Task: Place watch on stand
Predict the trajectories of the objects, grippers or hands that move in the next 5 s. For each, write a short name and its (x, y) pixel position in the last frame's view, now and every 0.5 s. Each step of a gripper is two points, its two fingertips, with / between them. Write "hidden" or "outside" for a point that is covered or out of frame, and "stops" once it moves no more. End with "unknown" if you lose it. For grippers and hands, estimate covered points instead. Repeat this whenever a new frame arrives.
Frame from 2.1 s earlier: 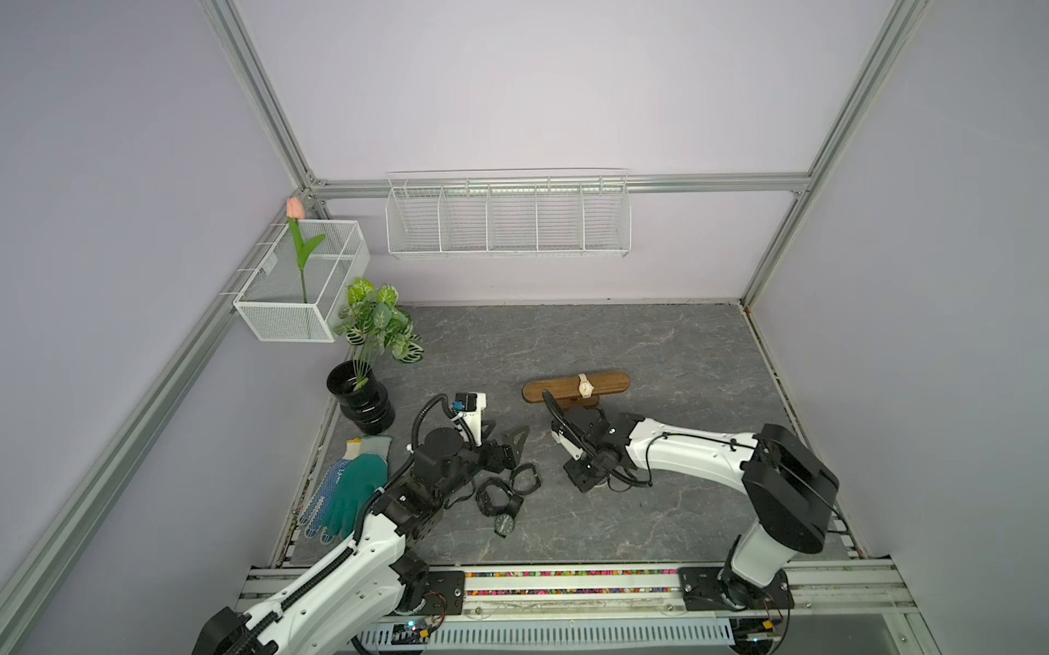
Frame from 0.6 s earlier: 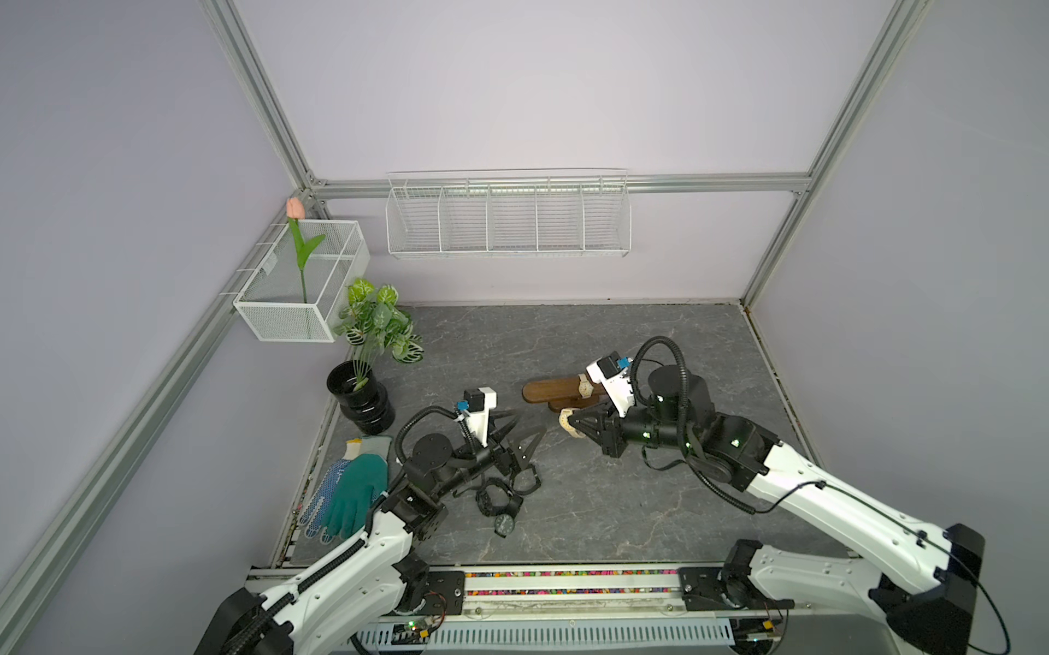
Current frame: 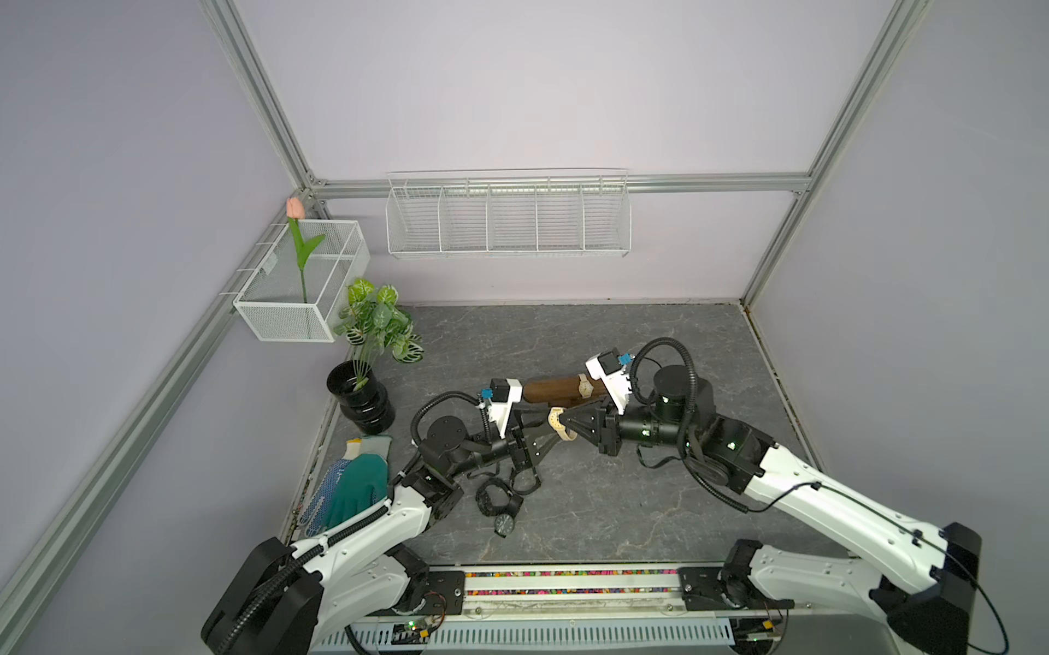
beige watch: (561, 424) (557, 426) (554, 426) (549, 411) (551, 400) (577, 413) (587, 421) (590, 424) stops
robot's left gripper: (554, 413)/(565, 430) (566, 420)/(571, 432) (563, 418)/(563, 419) (537, 396)/(538, 396) (551, 392)/(552, 393) (570, 405)/(572, 406) (579, 412)/(580, 413) (582, 413)/(584, 414) (586, 418)/(588, 419) stops
robot's right gripper: (559, 418)/(561, 416) (557, 419)/(558, 417) (555, 425)/(556, 423) (562, 433)/(575, 421) (583, 423)/(607, 409) (588, 432)/(607, 421) (592, 436)/(605, 428) stops

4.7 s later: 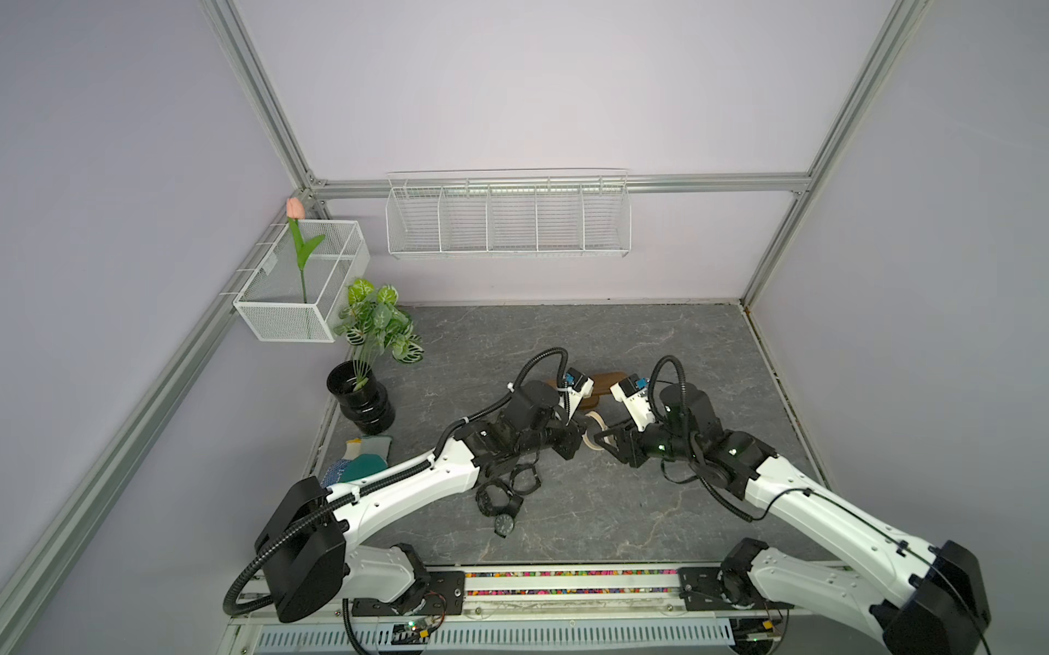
beige watch: (593, 431) (594, 431) (595, 431) (608, 422) (638, 391) (642, 381) (632, 385) (629, 389) (632, 393) (636, 398) (635, 401)
robot's left gripper: (589, 420)/(590, 421) (588, 422)/(590, 423) (588, 421)/(589, 422) (561, 406)/(589, 422) (474, 373)/(513, 369) (498, 383)/(528, 380) (514, 397)/(535, 395) (513, 392)/(541, 390) (514, 374)/(540, 372) (526, 376)/(545, 375) (527, 382)/(545, 381)
robot's right gripper: (595, 438)/(604, 432) (595, 437)/(605, 431) (595, 438)/(603, 432) (609, 419)/(618, 415) (641, 381)/(652, 379) (637, 377)/(649, 375) (621, 373)/(632, 371) (620, 376)/(631, 374) (627, 390)/(638, 388) stops

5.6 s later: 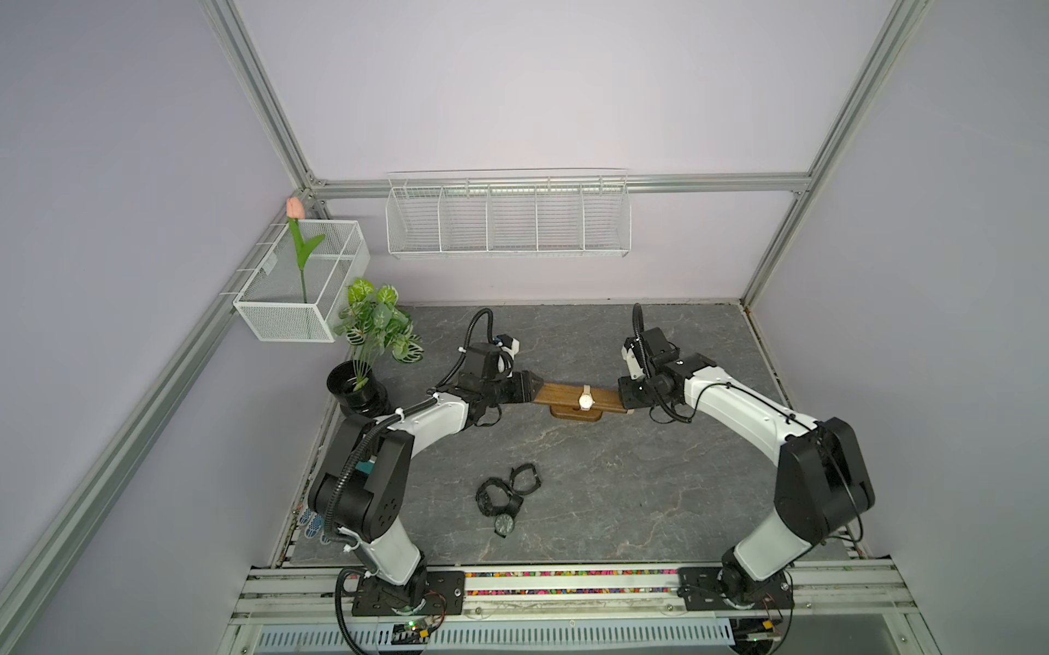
robot's left gripper: (526, 384)/(543, 383) (526, 389)/(543, 388) (526, 391)/(543, 390) (527, 390)/(543, 389) (527, 390)/(543, 389) (527, 390)/(543, 389) (527, 390)/(544, 389) (528, 390)/(544, 389) (527, 390)/(544, 389) (518, 392)/(536, 391) (509, 401)/(530, 399)
robot's right gripper: (621, 398)/(634, 396) (618, 397)/(632, 395) (612, 397)/(627, 395) (615, 396)/(631, 393) (608, 396)/(625, 394) (613, 394)/(632, 391) (610, 394)/(625, 391) (603, 393)/(616, 390) (595, 393)/(608, 389) (597, 393)/(616, 386) (601, 407)/(620, 400)

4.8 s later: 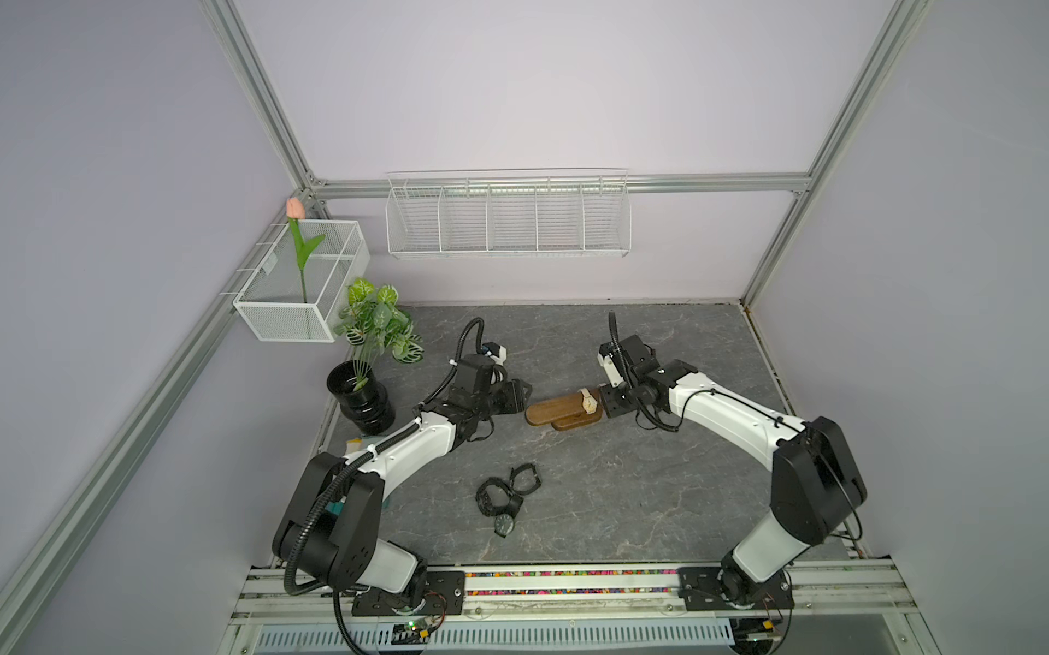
black watch: (524, 478) (524, 478) (524, 478) (524, 478) (524, 478) (524, 478) (524, 478) (526, 478) (527, 477) (529, 477) (543, 467)
robot's left gripper: (512, 391)/(531, 389) (511, 403)/(531, 402) (511, 405)/(531, 404) (513, 404)/(532, 402) (482, 409)/(505, 406) (449, 441)/(478, 432) (447, 440)/(476, 431) (446, 439)/(476, 429) (452, 441)/(481, 431) (455, 442)/(484, 434) (480, 440)/(507, 438)
robot's right gripper: (601, 403)/(620, 397) (602, 402)/(616, 396) (598, 401)/(613, 394) (597, 398)/(612, 391) (601, 416)/(619, 407) (562, 464)/(579, 453) (527, 469)/(543, 458) (534, 477)/(544, 469) (538, 473)/(545, 468) (539, 472)/(546, 466) (554, 460)/(558, 457)

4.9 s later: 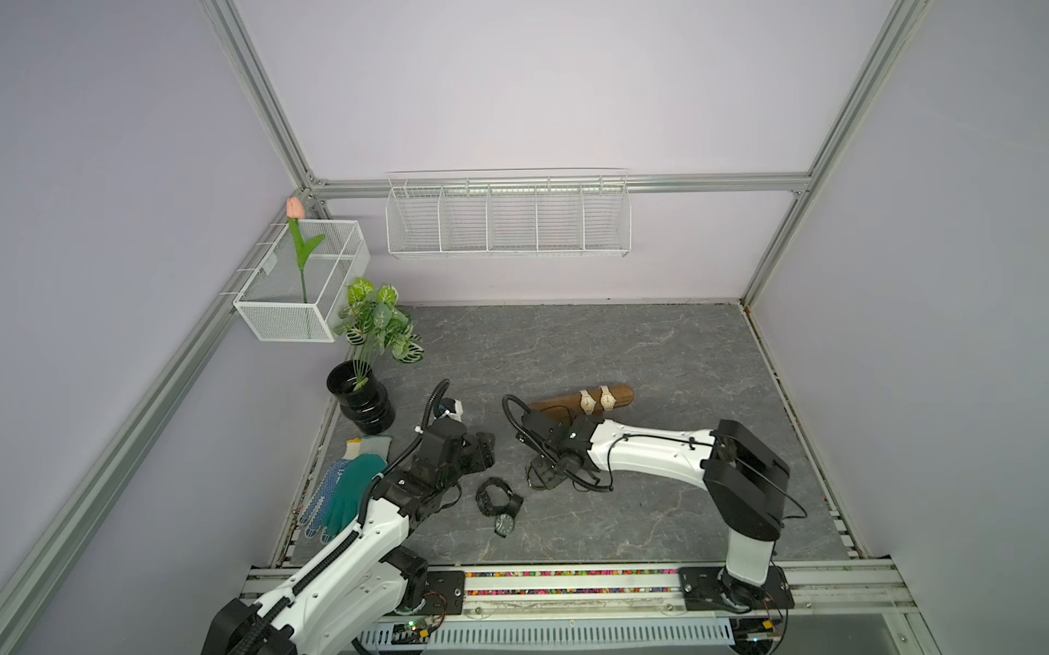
black watch: (539, 473) (559, 440) (564, 437) (564, 437) (564, 433) (580, 426) (586, 424) stops
robot's left gripper: (466, 443)/(494, 438) (522, 431)/(543, 434) (545, 430)/(564, 435) (551, 429)/(553, 429) (545, 419)/(546, 419) (570, 406)/(572, 407) stops
robot's right gripper: (550, 467)/(554, 465) (571, 430)/(575, 428) (573, 425)/(579, 423) (571, 426)/(580, 422) (596, 428)/(618, 415) (622, 442)/(648, 421) (608, 444)/(630, 420) (584, 436)/(603, 415) (576, 434)/(591, 418) stops

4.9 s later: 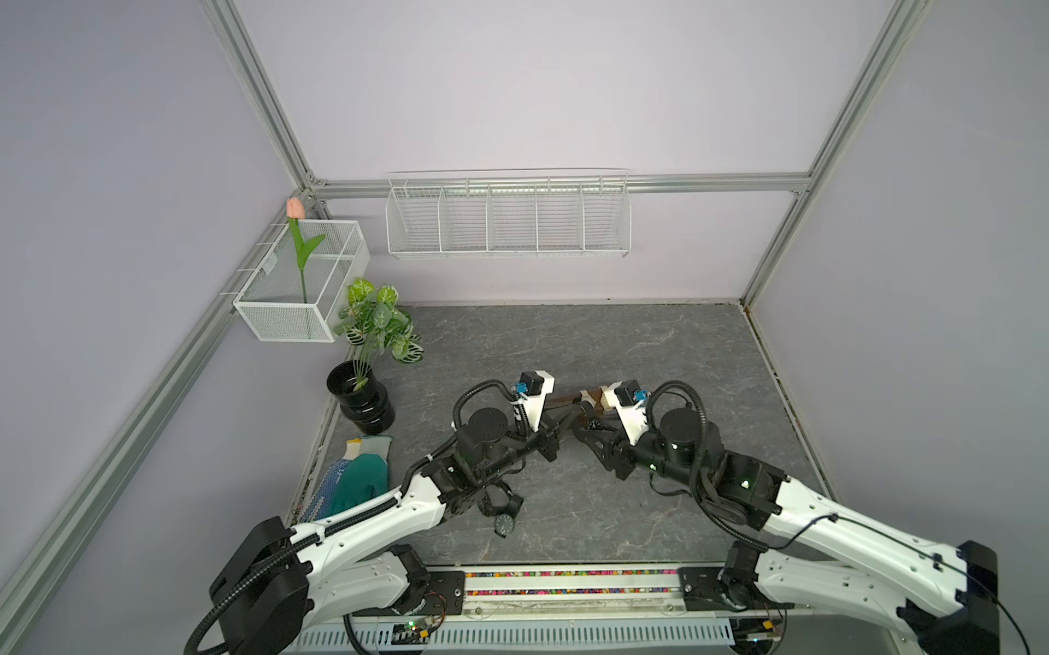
black watch: (582, 419) (606, 411) (633, 403) (647, 398) (642, 395) (634, 397) (629, 399) (625, 400) stops
robot's left gripper: (576, 406)/(578, 407) (563, 400)/(572, 405) (528, 398)/(558, 402) (512, 419)/(543, 419) (522, 432)/(548, 435) (520, 423)/(542, 425) (521, 416)/(544, 418) (499, 403)/(523, 402) (506, 408)/(528, 407) stops
robot's right gripper: (580, 433)/(595, 420) (582, 420)/(597, 410) (631, 397)/(648, 393) (644, 395)/(661, 393) (634, 388)/(650, 386) (630, 394)/(646, 391) (622, 398)/(637, 394) (619, 397)/(635, 392) stops

